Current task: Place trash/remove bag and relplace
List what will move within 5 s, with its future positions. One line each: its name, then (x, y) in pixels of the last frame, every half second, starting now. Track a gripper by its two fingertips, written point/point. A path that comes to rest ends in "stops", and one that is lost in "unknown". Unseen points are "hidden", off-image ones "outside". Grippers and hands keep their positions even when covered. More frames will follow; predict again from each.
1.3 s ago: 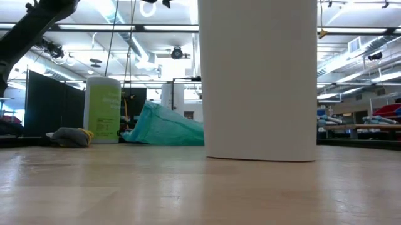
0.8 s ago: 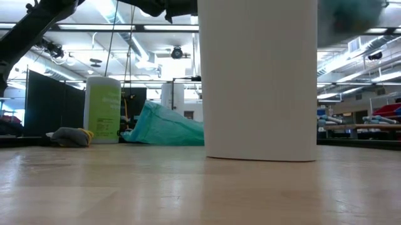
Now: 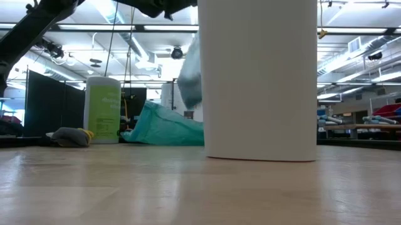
filled pale blue trash bag: (204, 72) hidden hidden hidden (216, 97) (213, 99) (212, 93) (211, 86) (210, 90) (211, 101) (211, 108)
robot's right gripper: outside outside outside outside/(225, 1) (234, 21)/(234, 21) outside outside (219, 13)/(219, 13) (223, 17)/(223, 18) (228, 23)/(230, 30) (250, 41)/(254, 47)

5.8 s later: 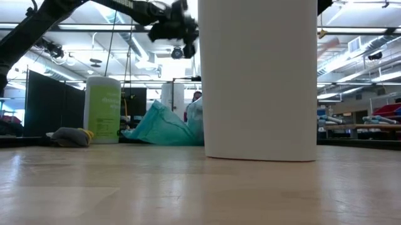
pink bin rim: (315, 51) (327, 78) stops
robot's left gripper: (207, 25)/(206, 20) (162, 75)/(161, 74) (143, 96)/(141, 95) (150, 104)/(148, 103) (139, 104)/(137, 103) (147, 80)/(147, 80) (156, 86)/(157, 86) (164, 65)/(164, 65) (165, 78)/(165, 78) (152, 101)/(154, 101) (146, 109)/(147, 111)
robot's right gripper: (295, 17)/(300, 21) (293, 18)/(298, 22) (292, 18)/(297, 23) (291, 17)/(295, 22) (290, 16)/(294, 22) (290, 24)/(294, 29) (287, 34)/(291, 40) (283, 30)/(287, 37) (279, 23)/(282, 31) stops

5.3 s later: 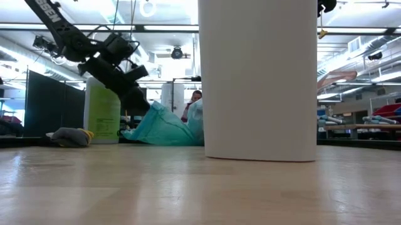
empty teal trash bag: (170, 129) (168, 125) (157, 102) (162, 56) (172, 22) (177, 6) (175, 2) (179, 5) (185, 9) (186, 14) (183, 22)
pink bin rim: (328, 81) (330, 84) (338, 116) (338, 120) stops
robot's left gripper: (152, 109)/(153, 111) (158, 99)/(158, 100) (169, 53)/(169, 53) outside outside outside outside outside outside outside outside
robot's right gripper: (281, 22)/(283, 31) (281, 23)/(283, 31) (278, 20)/(281, 29) (272, 6)/(272, 18) outside/(251, 0) outside outside outside outside outside (258, 2)/(258, 2)

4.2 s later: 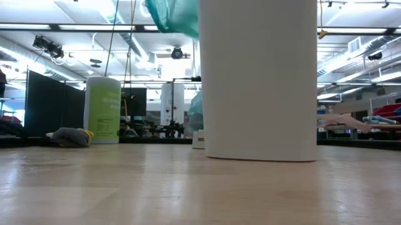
empty teal trash bag: (188, 9) (185, 17) (182, 25) (184, 24) (185, 24) (181, 24) (182, 24) (184, 23) (187, 23) (188, 26) (190, 29)
robot's right gripper: outside outside (262, 11)/(262, 11) outside outside outside outside outside (259, 13)/(259, 13) outside outside

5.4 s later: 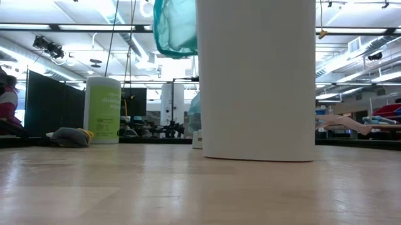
white trash bin: (257, 78) (266, 79) stops
empty teal trash bag: (189, 24) (193, 25) (196, 27) (197, 26) (201, 23) (205, 15) (201, 12) (191, 8) (192, 14) (198, 25) (198, 26)

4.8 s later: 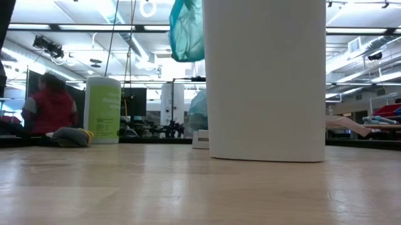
white trash bin: (266, 79) (266, 79) (266, 79) (263, 81) (260, 83) (258, 84) (258, 84) (258, 84) (258, 84) (258, 84) (251, 84)
empty teal trash bag: (198, 27) (197, 25) (196, 25) (193, 25) (189, 26) (187, 26) hidden hidden hidden hidden hidden
robot's right gripper: outside (270, 15)/(270, 15) (274, 10)/(274, 10) (264, 37)/(264, 37) (266, 9)/(266, 9) outside outside outside outside outside outside

